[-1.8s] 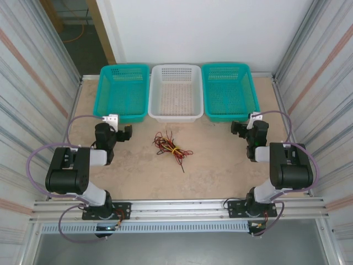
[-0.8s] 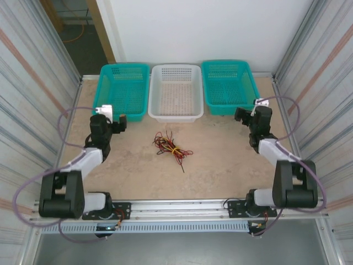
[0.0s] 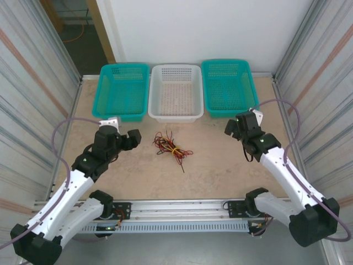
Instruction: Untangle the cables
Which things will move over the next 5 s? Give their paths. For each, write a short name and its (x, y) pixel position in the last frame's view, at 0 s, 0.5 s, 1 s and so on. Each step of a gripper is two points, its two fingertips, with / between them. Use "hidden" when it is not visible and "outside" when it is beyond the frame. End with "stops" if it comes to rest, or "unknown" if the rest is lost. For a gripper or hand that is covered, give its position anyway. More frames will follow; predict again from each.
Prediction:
yellow cable: (173, 150) (173, 150) (173, 150) (173, 150) (167, 141) (162, 133) (160, 133) (158, 132) (158, 129) (159, 126) (160, 126)
yellow cable: (169, 146) (169, 146) (169, 146) (169, 147) (163, 138) (157, 130) (154, 128) (152, 126) (152, 124) (152, 121) (153, 121)
red cable: (172, 149) (172, 149) (172, 149) (171, 149) (166, 140) (160, 132) (157, 131) (155, 130) (155, 127) (156, 124) (157, 123)
black cable: (170, 149) (170, 149) (170, 149) (170, 149) (165, 140) (161, 132) (157, 131) (155, 130) (155, 126) (154, 123) (155, 122)
robot's left gripper: (119, 135)/(135, 132) (127, 139)/(141, 135) (129, 142)/(143, 137) (128, 141)/(143, 136) (134, 141)/(149, 134) (144, 142)/(152, 130) (151, 136)/(157, 125) (154, 127)/(156, 123) (149, 119)/(152, 114) (154, 118)/(156, 114) (154, 118)/(156, 114)
robot's right gripper: (235, 124)/(255, 132) (184, 149)/(200, 144) (171, 142)/(176, 140) (177, 142)/(178, 142) (175, 130)/(175, 130) (170, 123)/(170, 123) (163, 125)/(164, 125) (161, 123)/(163, 122) (164, 118)/(183, 110) (164, 121)/(173, 119) (165, 119)/(171, 117)

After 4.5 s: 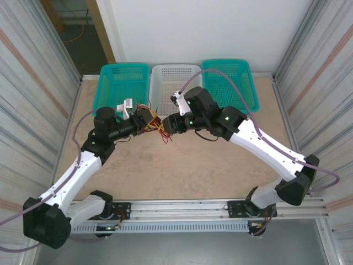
yellow cable: (159, 126) (160, 126) (161, 125) (161, 125) (160, 125) (159, 125) (161, 124) (166, 113) (163, 97) (154, 98) (158, 103)
yellow cable: (152, 121) (153, 121) (154, 121) (154, 121) (153, 121) (152, 120) (154, 119) (157, 108) (153, 94) (139, 93) (140, 104)
red cable: (156, 124) (157, 123) (157, 123) (158, 123) (157, 123) (156, 122) (159, 121) (164, 111) (159, 95) (147, 94) (148, 106)
black cable: (154, 123) (155, 122) (156, 122) (157, 122) (155, 122) (155, 121) (157, 119) (160, 109) (157, 95) (144, 95) (144, 106)
robot's left gripper: (154, 118)/(156, 114) (154, 118)/(156, 114) (153, 120)/(157, 111) (155, 124)/(157, 118) (158, 118)/(158, 116) (155, 118)/(156, 116) (157, 117)/(157, 116) (164, 108)/(164, 107) (156, 86)/(156, 85) (141, 86)/(142, 85) (142, 106)/(143, 105)
robot's right gripper: (164, 122)/(172, 119) (166, 119)/(171, 117) (169, 115)/(169, 115) (169, 115)/(169, 115) (167, 117)/(167, 117) (164, 116)/(175, 113) (172, 111)/(173, 111) (184, 103)/(185, 103) (175, 110)/(176, 110) (172, 114)/(172, 114) (188, 87)/(188, 87)

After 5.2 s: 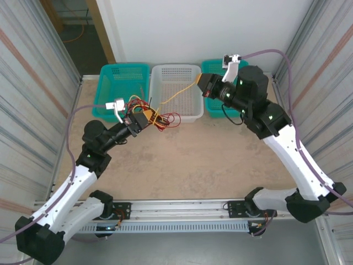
yellow cable: (165, 104) (170, 100) (161, 99) (143, 105) (168, 99) (186, 95) (197, 106) (210, 96) (207, 109) (202, 119) (192, 127)
yellow cable: (146, 111) (149, 102) (148, 89) (122, 81) (135, 99) (151, 102) (140, 94) (125, 100) (150, 128) (168, 147) (167, 148)
red cable: (153, 114) (157, 107) (154, 93) (129, 80) (143, 100) (158, 107) (150, 99) (133, 102) (151, 135) (164, 158) (162, 158)
black cable: (150, 114) (153, 106) (151, 94) (126, 82) (139, 101) (154, 106) (145, 99) (129, 103) (150, 130) (165, 150) (164, 154)
robot's left gripper: (149, 110)/(150, 110) (154, 101)/(154, 102) (155, 89)/(154, 89) (124, 79)/(125, 78) (133, 100)/(134, 100) (155, 101)/(156, 101) (150, 95)/(150, 95) (118, 96)/(119, 96) (162, 137)/(165, 137) (146, 144)/(163, 142) (126, 124)/(143, 125)
robot's right gripper: (200, 74)/(200, 74) (196, 82)/(197, 83) (173, 108)/(173, 109) (165, 131)/(165, 131) (204, 76)/(204, 76) (223, 58)/(223, 58) (225, 94)/(225, 94) (272, 84)/(272, 84) (273, 65)/(273, 65) (251, 72)/(251, 72) (240, 74)/(240, 74)

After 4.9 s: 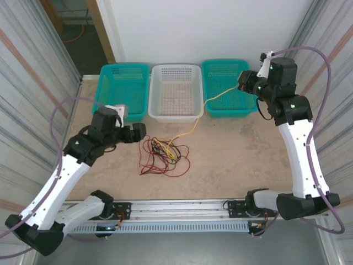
yellow cable: (197, 121) (178, 141) (175, 141) (173, 140) (172, 139) (170, 140) (170, 142) (138, 88) (127, 78) (124, 66) (117, 88)
robot's left gripper: (123, 128)/(142, 128) (161, 116)/(172, 122) (173, 132)/(178, 135) (174, 130)/(180, 132) (163, 122)/(170, 124) (172, 123)/(178, 125) (175, 123)/(175, 123) (133, 81)/(133, 81) (118, 66)/(119, 66) (111, 63)/(115, 63) (104, 79)/(118, 74)
robot's right gripper: (244, 74)/(244, 74) (210, 78)/(211, 78) (203, 76)/(203, 76) (202, 75)/(203, 75) (202, 75)/(203, 75) (198, 77)/(199, 77) (195, 78)/(200, 78) (208, 88)/(228, 92) (197, 119)/(215, 122) (193, 121)/(210, 124) (191, 120)/(210, 122)

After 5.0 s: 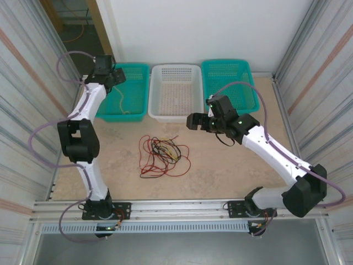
yellow cable: (168, 148) (168, 148) (168, 148) (168, 148) (168, 148) (170, 149) (172, 149) (172, 149) (172, 149) (182, 134) (194, 117)
robot's left gripper: (104, 79)/(118, 74) (111, 101)/(123, 95) (140, 145)/(150, 142) (145, 149)/(156, 146) (146, 150)/(156, 146) (149, 148)/(159, 144) (152, 147)/(162, 144) (151, 148)/(161, 144) (152, 149)/(162, 145) (155, 151)/(163, 148) (157, 151)/(163, 148)
robot's right gripper: (191, 120)/(210, 122) (189, 122)/(209, 124) (178, 144)/(180, 144) (172, 155)/(177, 154) (173, 156)/(176, 155) (175, 148)/(175, 148) (172, 137)/(176, 136) (173, 154)/(179, 152) (174, 153)/(174, 153) (171, 136)/(172, 136) (192, 104)/(192, 104)

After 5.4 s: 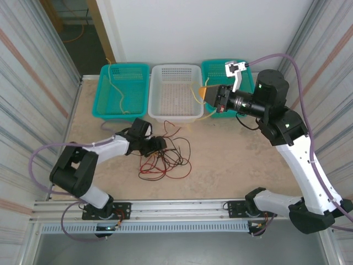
yellow cable: (202, 105) (192, 114) (183, 119) (181, 120) (188, 127) (193, 134) (159, 106) (124, 73) (117, 75) (120, 93) (118, 91)
robot's left gripper: (155, 151)/(164, 147) (147, 123)/(161, 127) (161, 102)/(175, 118) (165, 96)/(174, 109) (174, 108)/(174, 108) (181, 120)/(181, 121) (153, 98)/(154, 98) (97, 58)/(97, 58) (99, 60)/(99, 60) (102, 68)/(113, 70) (103, 66)/(119, 66)
robot's right gripper: (201, 87)/(201, 87) (192, 92)/(193, 92) (181, 96)/(182, 96) (177, 96)/(178, 96) (179, 88)/(179, 88) (183, 81)/(183, 81) (215, 71)/(226, 78) (206, 103)/(217, 108) (207, 104)/(217, 109) (207, 105)/(218, 110) (205, 108)/(216, 112)

